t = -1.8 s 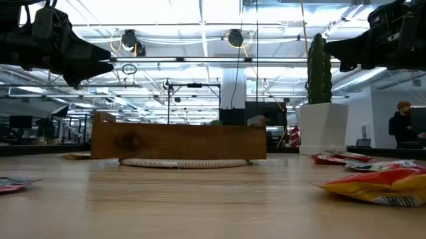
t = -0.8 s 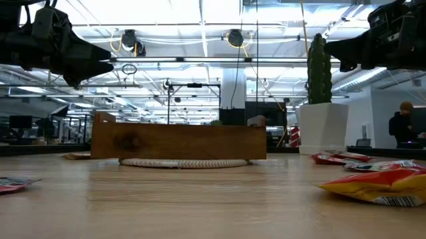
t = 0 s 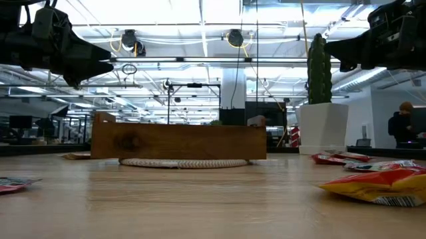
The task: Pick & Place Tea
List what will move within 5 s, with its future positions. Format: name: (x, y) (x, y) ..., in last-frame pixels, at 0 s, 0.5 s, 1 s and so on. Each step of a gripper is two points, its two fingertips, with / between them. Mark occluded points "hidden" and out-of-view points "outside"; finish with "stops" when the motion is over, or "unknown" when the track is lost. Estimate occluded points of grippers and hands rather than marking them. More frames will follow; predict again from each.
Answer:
robot's right gripper: (326, 63)/(326, 63) (326, 63)/(326, 63) (326, 63)/(326, 63) (326, 63)/(326, 63) (326, 63)/(326, 63) (326, 63)/(326, 63) (328, 46)/(328, 46) (327, 54)/(327, 54) (310, 62)/(310, 74) (341, 141)/(352, 145) (348, 168)/(361, 169)

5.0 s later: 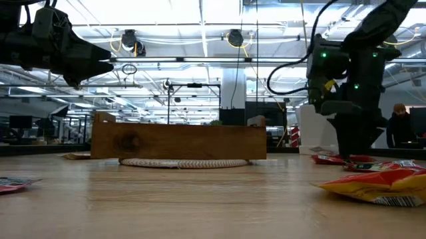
red strawberry tea packet: (328, 153) (327, 153) (327, 155) (329, 157) (329, 157) (329, 157) (329, 157) (325, 156) (311, 146) (285, 113) (239, 89)
red tea packet: (356, 159) (356, 159) (361, 158) (367, 160) (367, 160) (367, 160) (367, 160) (367, 160) (369, 160) (375, 160) (375, 160)
robot's right gripper: (348, 168)/(361, 169) (370, 181)/(382, 180) (371, 178)/(371, 178) (325, 122)/(325, 122) (297, 88)/(301, 111) (316, 116)/(323, 118) (332, 159)/(337, 154) (348, 182)/(357, 177) (350, 182)/(351, 181) (287, 113)/(288, 114) (231, 98)/(232, 99)

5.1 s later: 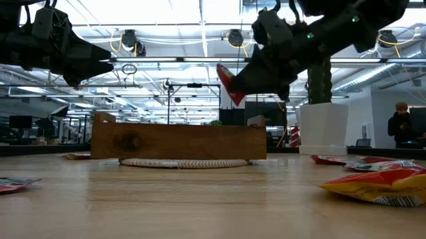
red strawberry tea packet: (230, 84) (226, 95) (222, 106) (222, 118) (246, 127) (246, 128) (243, 129) (238, 129) (234, 129) stops
robot's right gripper: (225, 98)/(226, 99) (217, 119)/(219, 121) (210, 108)/(215, 114) (212, 72)/(216, 78) (245, 93)/(238, 90) (235, 117)/(225, 110) (239, 129)/(230, 118) (240, 130)/(232, 119) (227, 118)/(222, 106) (204, 96)/(204, 85) (240, 122)/(231, 111)

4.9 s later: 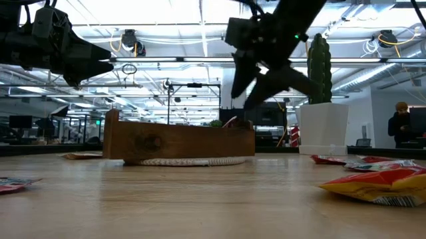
red strawberry tea packet: (232, 128) (232, 128) (230, 128) (226, 123) (222, 119) (220, 123) (216, 126) stops
robot's right gripper: (242, 117)/(232, 106) (239, 129)/(231, 120) (228, 125)/(225, 121) (224, 113)/(224, 113) (221, 112)/(221, 112) (216, 121)/(216, 121) (207, 116)/(207, 115) (199, 111)/(199, 104) (199, 96)/(200, 87) (227, 121)/(230, 121) (219, 128)/(219, 128)

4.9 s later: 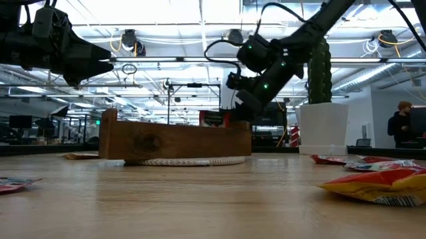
red tea packet: (375, 160) (375, 160) (375, 160) (375, 160) (375, 160) (375, 160) (375, 160) (356, 145) (321, 116) (273, 98) (217, 103)
wooden box: (174, 139) (174, 139) (170, 140) (164, 140) stops
robot's right gripper: (225, 133)/(226, 133) (217, 136)/(217, 136) (219, 146)/(219, 146) (223, 145)/(223, 145) (266, 133)/(266, 133) (375, 140)/(377, 135) (382, 179)/(391, 173) (421, 195)/outside (380, 170)/(380, 169) (251, 75)/(251, 75) (215, 114)/(216, 113)

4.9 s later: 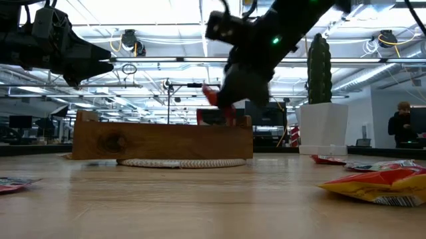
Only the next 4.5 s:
red tea packet: (218, 102) (217, 108) (211, 121) (214, 128) (219, 124) (219, 124) hidden hidden (212, 133) (211, 132)
robot's right gripper: (214, 109)/(215, 108) (213, 119)/(214, 117) (210, 131)/(213, 124) (212, 112)/(215, 101) (222, 94)/(223, 97) (214, 113)/(211, 121) (208, 117)/(206, 120) (209, 135)/(206, 138) (205, 134)/(204, 134) (204, 135)/(204, 135)

